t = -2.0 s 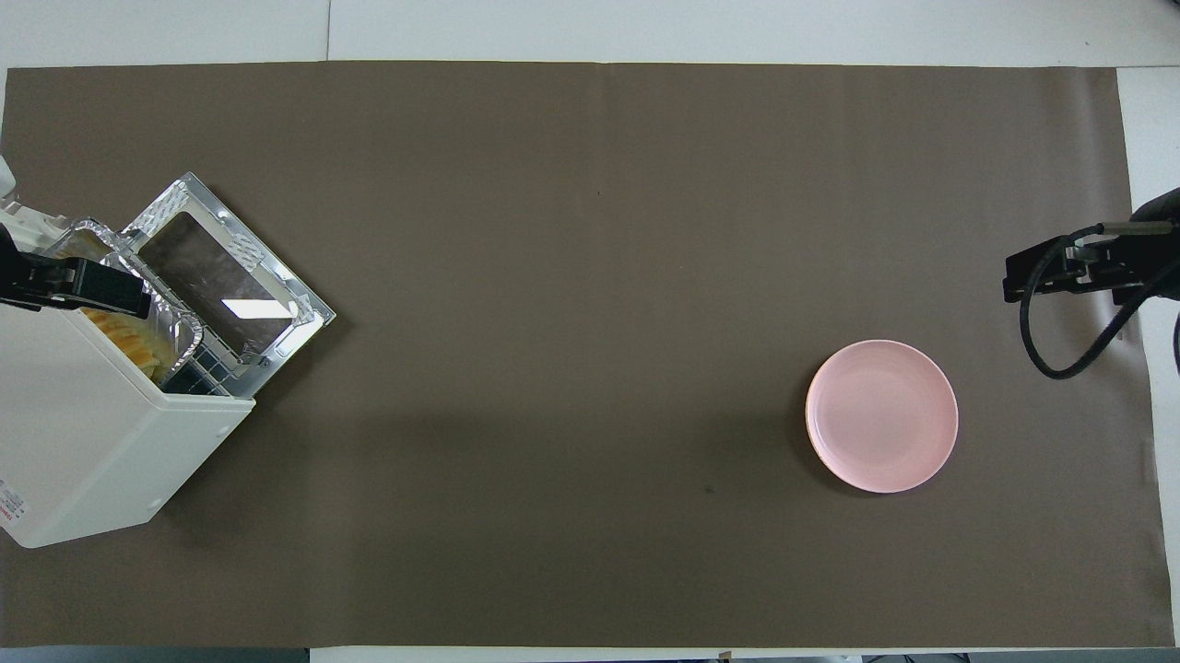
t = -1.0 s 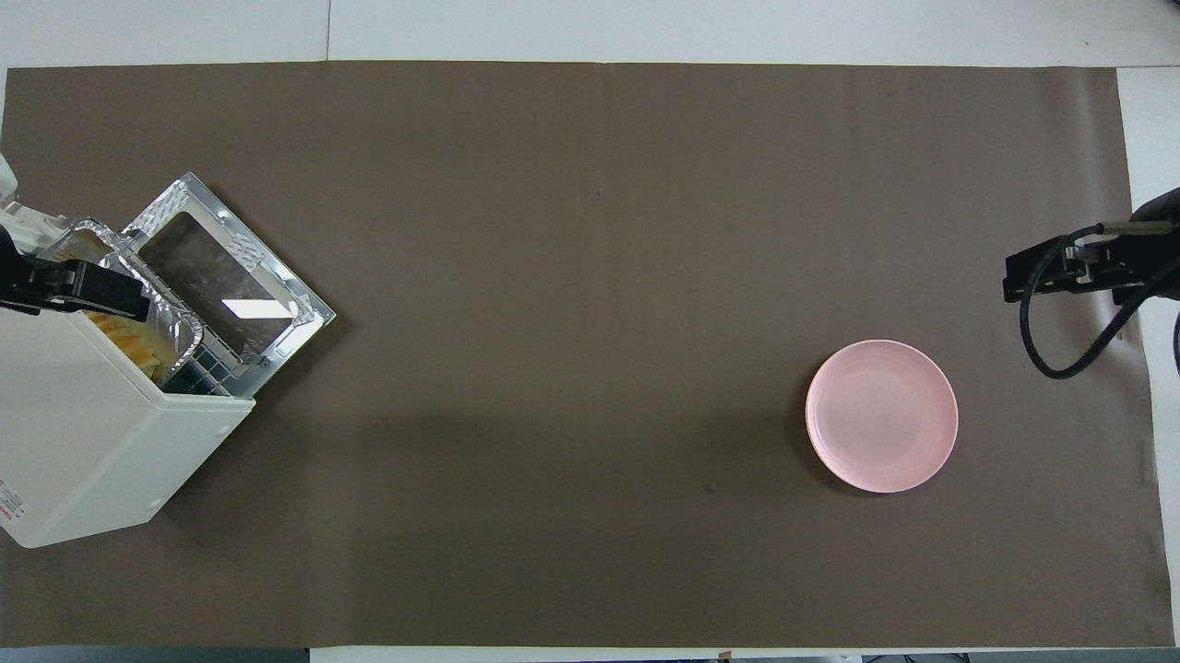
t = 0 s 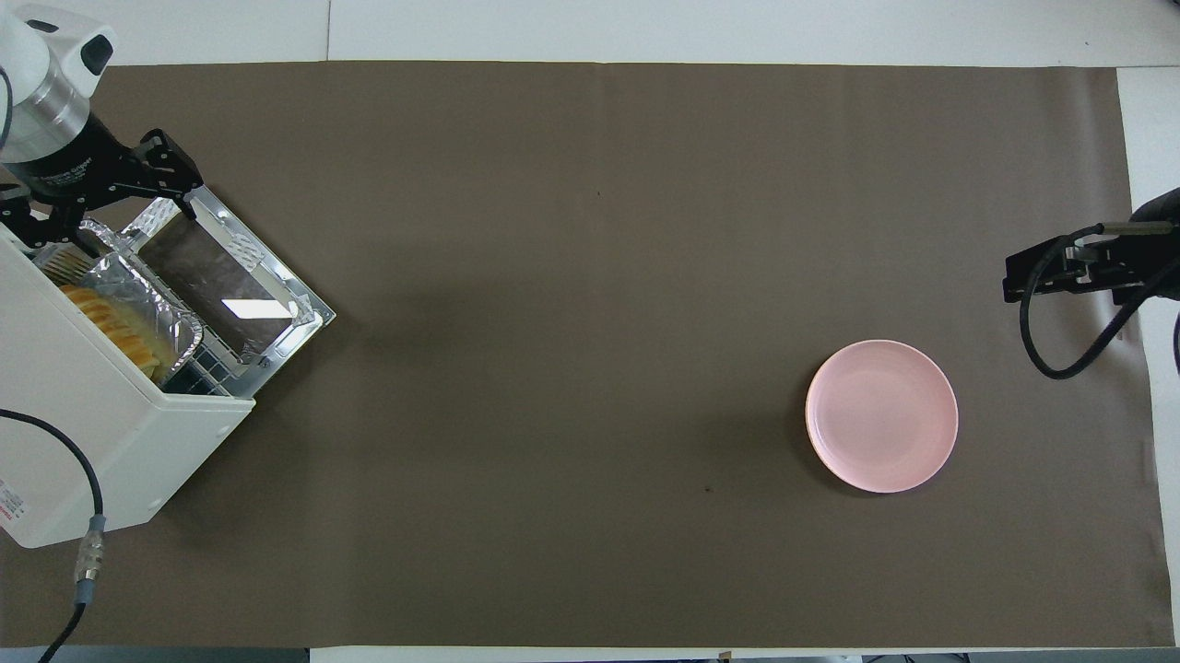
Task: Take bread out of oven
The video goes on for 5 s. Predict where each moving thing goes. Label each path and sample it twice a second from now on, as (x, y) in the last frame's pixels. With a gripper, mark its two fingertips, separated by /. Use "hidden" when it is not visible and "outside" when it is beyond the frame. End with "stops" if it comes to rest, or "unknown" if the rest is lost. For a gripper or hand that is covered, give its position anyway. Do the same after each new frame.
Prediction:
aluminium foil tray: (112, 306) (112, 306) (112, 306) (112, 306) (116, 304) (131, 296) (157, 280) (270, 247) (430, 238) (547, 266) (597, 299)
golden ridged bread loaf: (105, 326) (105, 326) (105, 326) (105, 326) (109, 324) (123, 316) (148, 299) (258, 263) (411, 248) (525, 271) (575, 301)
robot's left gripper: (183, 212)/(92, 247) (176, 197)/(98, 237) (183, 234)/(115, 278) (206, 252)/(145, 298) (216, 259)/(159, 305) (192, 279)/(180, 289) (205, 258)/(204, 258) (320, 220)/(319, 220) (499, 236)/(498, 237) (583, 252)/(582, 253) (650, 319)/(649, 319)

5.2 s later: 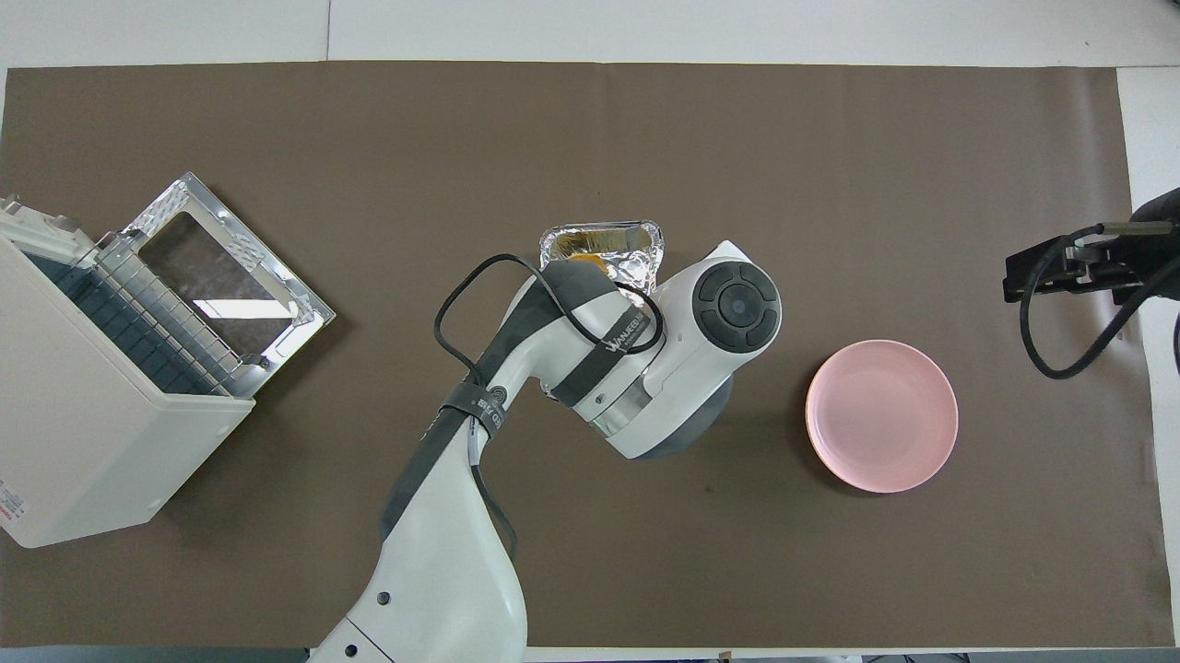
aluminium foil tray: (601, 311) (616, 326) (619, 333) (619, 333) (619, 333) (619, 333) (619, 333) (623, 331) (705, 271) (805, 248) (874, 251)
golden ridged bread loaf: (579, 311) (594, 326) (597, 333) (597, 333) (597, 333) (597, 333) (597, 333) (601, 331) (677, 271) (775, 249) (844, 253)
robot's left gripper: (650, 330)/(649, 330) (665, 346)/(664, 346) (687, 336)/(632, 330) (644, 245)/(569, 255) (360, 166)/(266, 180) (114, 202)/(10, 208) (78, 275)/outside (86, 294)/outside (95, 297)/outside (101, 298)/outside (123, 299)/(21, 298)
robot's right gripper: (1115, 292)/(1013, 290) (1118, 293)/(1015, 290) (1135, 294)/(1031, 290) (1083, 278)/(985, 281) (879, 278)/(796, 285) (742, 321)/(671, 320) (695, 344)/(634, 336) (672, 341)/(662, 340) (729, 286)/(728, 286) (862, 250)/(861, 250) (913, 261)/(912, 261)

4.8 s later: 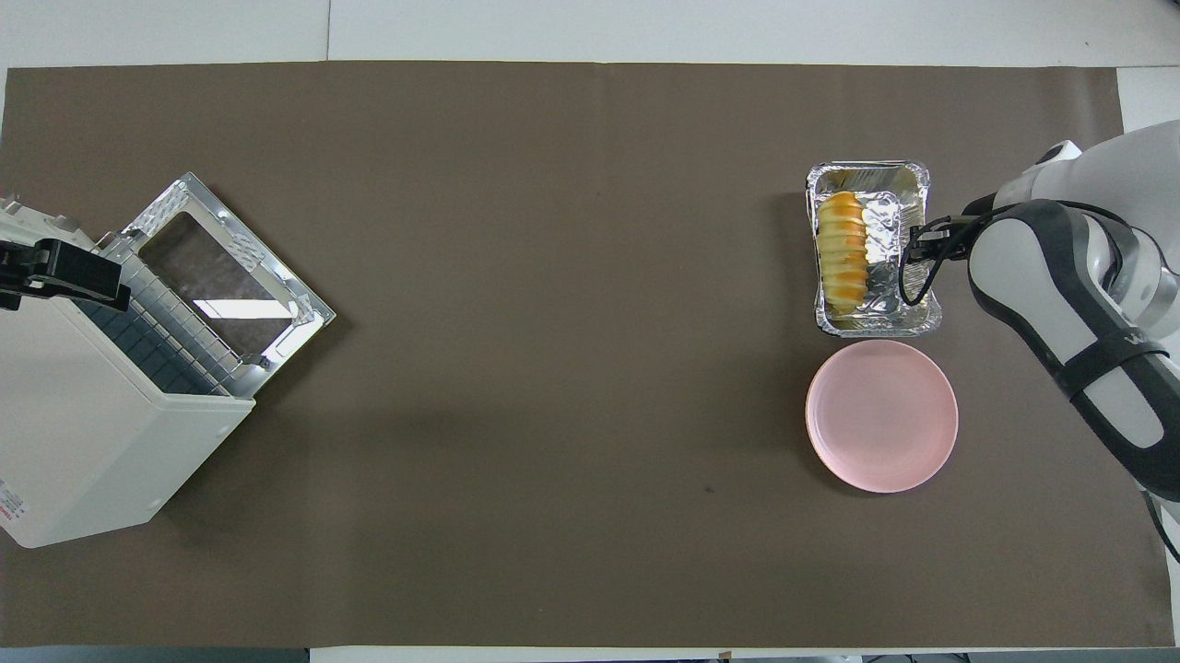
golden ridged bread loaf: (843, 250) (848, 259) (848, 260) (849, 260) (852, 259) (858, 253) (883, 276) (880, 390) (881, 413) (876, 415) (868, 418)
robot's right gripper: (910, 257)/(909, 256) (916, 263)/(909, 263) (943, 235)/(890, 233) (892, 245)/(832, 240) (873, 259)/(834, 256) (861, 250)/(853, 249) (893, 273)/(887, 273) (880, 385)/(874, 385) (885, 408)/(878, 408) (881, 414)/(874, 414) (877, 416)/(864, 415)

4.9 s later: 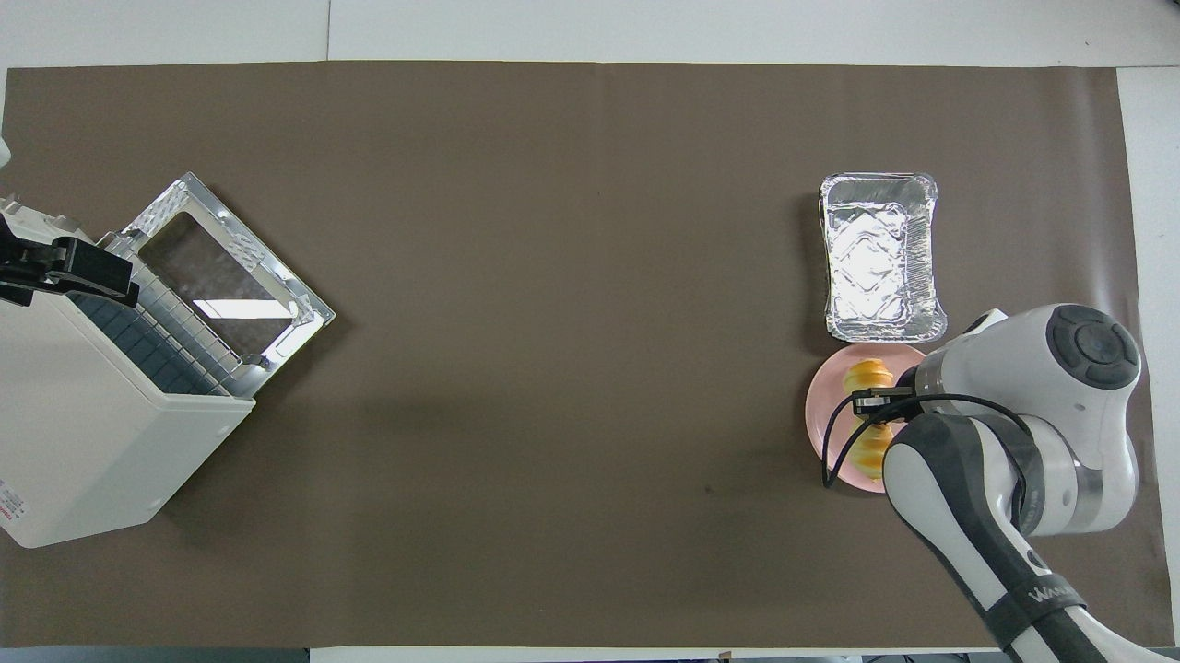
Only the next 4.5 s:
robot's right gripper: (874, 415)/(868, 415) (897, 401)/(844, 400) (963, 325)/(881, 325) (1030, 298)/(938, 297) (1104, 276)/(1006, 269) (1118, 269)/(1017, 262) (1168, 279)/(1068, 272) (1160, 311)/(1061, 305) (1166, 310)/(1066, 305) (1170, 299)/(1069, 300)

